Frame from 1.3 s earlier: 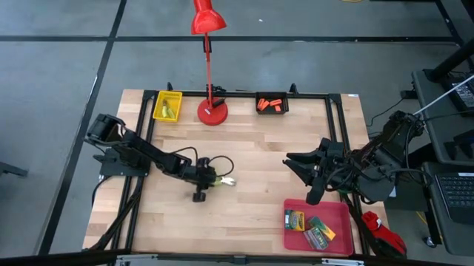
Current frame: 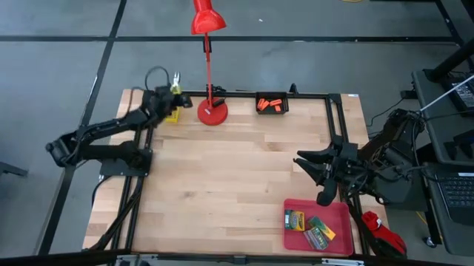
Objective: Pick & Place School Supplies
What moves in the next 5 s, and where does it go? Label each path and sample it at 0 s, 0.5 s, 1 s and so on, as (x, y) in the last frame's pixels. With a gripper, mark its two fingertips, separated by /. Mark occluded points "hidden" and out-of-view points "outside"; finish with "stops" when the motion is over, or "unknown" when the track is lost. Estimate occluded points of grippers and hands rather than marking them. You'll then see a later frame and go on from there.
green-handled pliers: (176, 87) hidden hidden hidden hidden hidden hidden hidden (167, 109) stops
robot's left gripper: (181, 95)/(183, 94) (171, 100)/(173, 100) (170, 110)/(171, 110) (170, 113)/(172, 113) (173, 101)/(178, 102) (212, 138)/(212, 141) (224, 130)/(224, 132) (202, 140)/(202, 141) (194, 149)/(194, 149) stops
robot's right gripper: (295, 160)/(297, 153) (297, 158)/(299, 151) (297, 158)/(299, 152) (297, 158)/(300, 152) (297, 158)/(300, 152) (298, 157)/(300, 151) (299, 153)/(302, 148) (295, 159)/(298, 153) (285, 172)/(288, 165) (276, 181)/(278, 173) (233, 202)/(232, 194)

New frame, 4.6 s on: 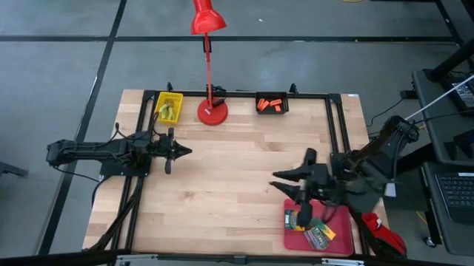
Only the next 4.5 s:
robot's right gripper: (271, 181)/(273, 173) (232, 202)/(230, 195) (268, 177)/(264, 171) (294, 173)/(290, 167) (303, 170)/(300, 164) (300, 164)/(299, 158) (299, 157)/(298, 152) stops

